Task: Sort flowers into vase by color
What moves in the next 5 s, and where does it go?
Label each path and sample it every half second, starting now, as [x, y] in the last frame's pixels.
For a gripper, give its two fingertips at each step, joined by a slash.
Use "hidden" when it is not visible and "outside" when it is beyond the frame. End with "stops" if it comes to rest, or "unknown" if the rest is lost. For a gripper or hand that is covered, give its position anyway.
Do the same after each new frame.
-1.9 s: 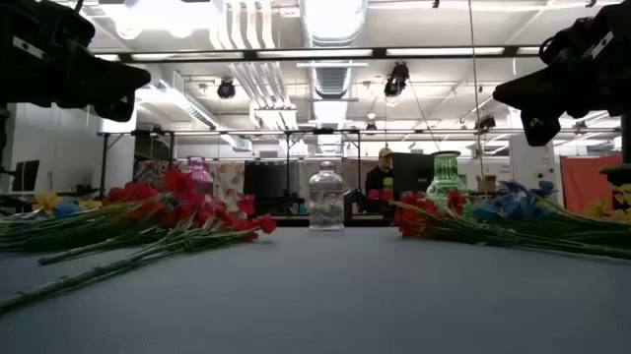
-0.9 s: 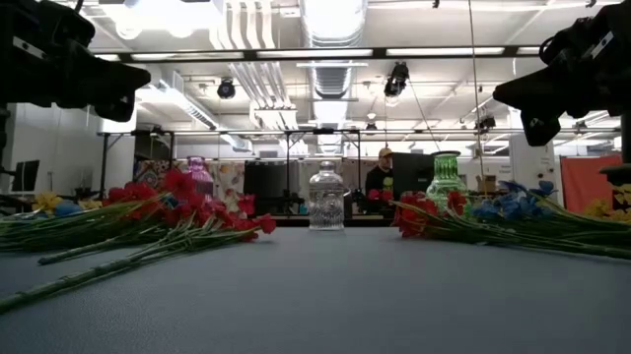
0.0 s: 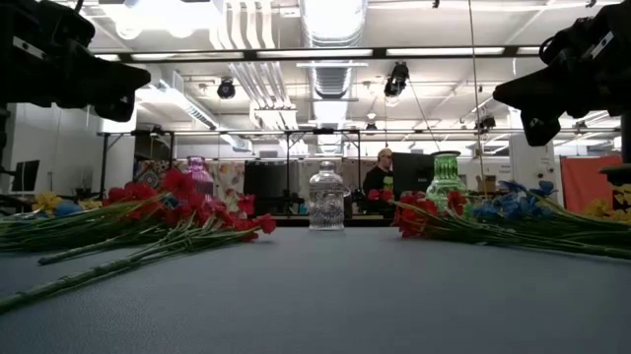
red flower bunch: [478, 224] [478, 224] [478, 224] [478, 224] [478, 224] [478, 224] [478, 224] [478, 224] [466, 216] [444, 202] [423, 188]
blue flower bunch: [540, 213] [540, 213] [540, 213] [540, 213] [540, 213] [540, 213] [540, 213] [540, 213] [531, 214] [514, 215] [498, 216]
robot's left gripper: [149, 80]/[149, 80] [149, 80]/[149, 80] [149, 80]/[149, 80] [156, 34]/[156, 33] [141, 7]/[141, 7] outside outside outside [227, 24]/[227, 24] [221, 40]/[221, 40] [223, 46]/[223, 46]
robot's right gripper: [498, 106]/[497, 107] [498, 106]/[497, 107] [493, 81]/[492, 82] [492, 77]/[492, 79] [487, 93]/[487, 95] [504, 23]/[502, 26] [492, 105]/[493, 107] [449, 139]/[457, 144] [451, 228]/[469, 220] [431, 236]/[439, 233] [408, 209]/[409, 209]

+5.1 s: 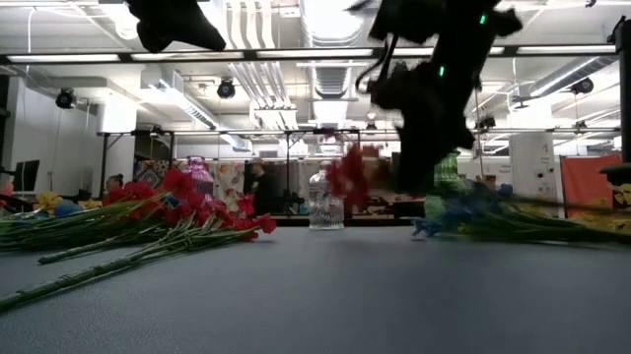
red flower bunch: [419, 185] [452, 158] [425, 104] [368, 37] [347, 51] [343, 57] [336, 78] [331, 110] stops
blue flower bunch: [495, 216] [462, 219] [456, 219] stops
robot's left gripper: [224, 48]/[224, 48] [228, 66]/[228, 66] [235, 67]/[235, 67] [236, 65]/[236, 65] [234, 66]/[234, 66] [234, 66]/[234, 66] [234, 66]/[234, 66] [234, 66]/[234, 66] [230, 71]/[230, 71] [77, 131]/[77, 131] outside
robot's right gripper: [404, 187]/[404, 187] [443, 145]/[443, 146] [383, 64]/[383, 64] [373, 25]/[373, 25] [348, 29]/[348, 29] [341, 50]/[341, 50] [334, 64]/[338, 65] [328, 79]/[339, 83] [347, 82]/[360, 86] [370, 68]/[380, 77] [368, 47]/[375, 60]

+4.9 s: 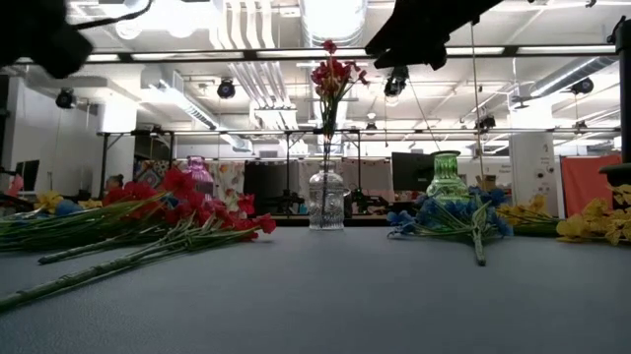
blue flower bunch: [41, 226] [41, 226] [41, 226] [41, 226] [39, 225] [37, 224] [37, 224] [37, 224] [33, 220] [48, 143] [166, 12]
robot's right gripper: [368, 50]/[375, 63] [370, 45]/[376, 58] [379, 57]/[384, 68] [384, 52]/[387, 65] [387, 55]/[389, 67] [391, 61]/[393, 72] [393, 63]/[394, 74] stops

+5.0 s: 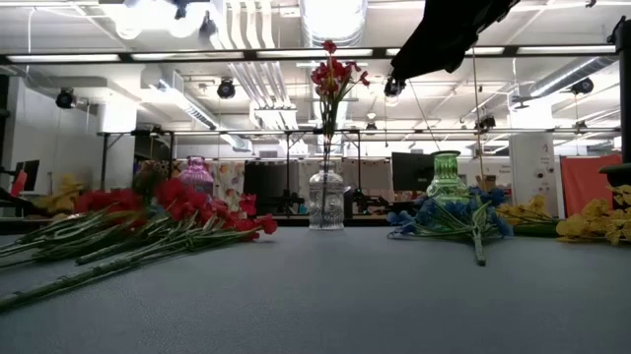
blue flower bunch: [166, 12] hidden [157, 11] [203, 32] [219, 38] [214, 52] [210, 66] [208, 86] [211, 111] stops
robot's left gripper: outside outside outside outside [219, 42]/[219, 42] [209, 76]/[209, 76] [201, 93]/[202, 93] [203, 107]/[207, 106] [195, 126]/[210, 122] [182, 125]/[197, 120] [208, 58]/[212, 44]
robot's right gripper: [394, 65]/[395, 76] [397, 69]/[398, 79] [398, 70]/[398, 80] [400, 76]/[400, 85] [399, 74]/[399, 84] [398, 73]/[398, 83] [396, 71]/[397, 81] [396, 71]/[397, 81] [396, 71]/[398, 82] [438, 108]/[444, 121] [568, 109]/[584, 131]

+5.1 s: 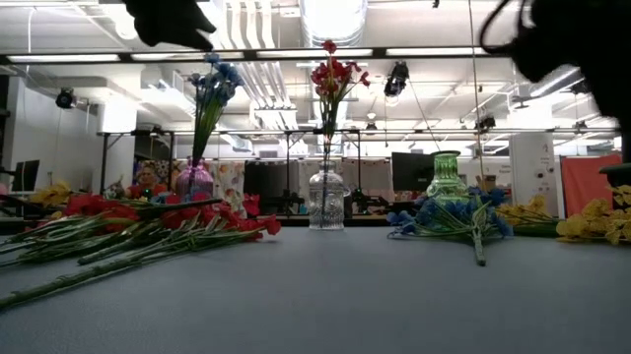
yellow flower bunch: [601, 219] [601, 219] [600, 221] [595, 220] [589, 210] [532, 103] [470, 51] [424, 39] [424, 48] [436, 56] [440, 73]
robot's left gripper: [211, 49]/[214, 34] [219, 55]/[221, 43] [222, 63]/[224, 53] [225, 72]/[227, 63] [227, 78]/[229, 70] [224, 80]/[226, 73] stops
robot's right gripper: [616, 113]/outside outside outside outside outside [588, 92]/[588, 92] [453, 28]/[453, 28] [420, 31]/[420, 31] [420, 48]/[420, 48] [434, 53]/[434, 53] [436, 68]/[436, 68]

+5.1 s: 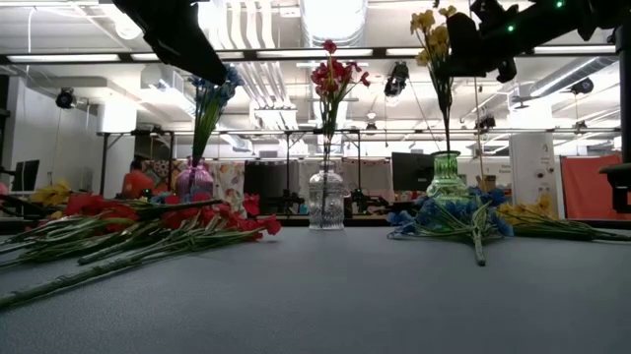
yellow flower bunch: [441, 77] [438, 112] [436, 120] stops
blue flower bunch: [456, 219] [456, 219] [456, 219] [456, 219] [456, 219] [456, 219] [457, 220] [459, 222] [462, 221] [467, 219] [468, 218]
robot's left gripper: [222, 83]/[224, 76] [222, 82]/[224, 76] [215, 92]/[220, 83] [184, 113]/[194, 97] [197, 124]/[209, 109] [346, 118]/[367, 116] [445, 186]/[484, 196] [452, 221]/[485, 227] [456, 231]/[473, 235] [403, 224]/[403, 224] [394, 172]/[395, 172]
robot's right gripper: [436, 70]/[436, 70] [434, 79]/[442, 83] [444, 87]/[459, 95] [444, 87]/[455, 100] [453, 102]/[458, 122] [522, 97]/[519, 120] stops

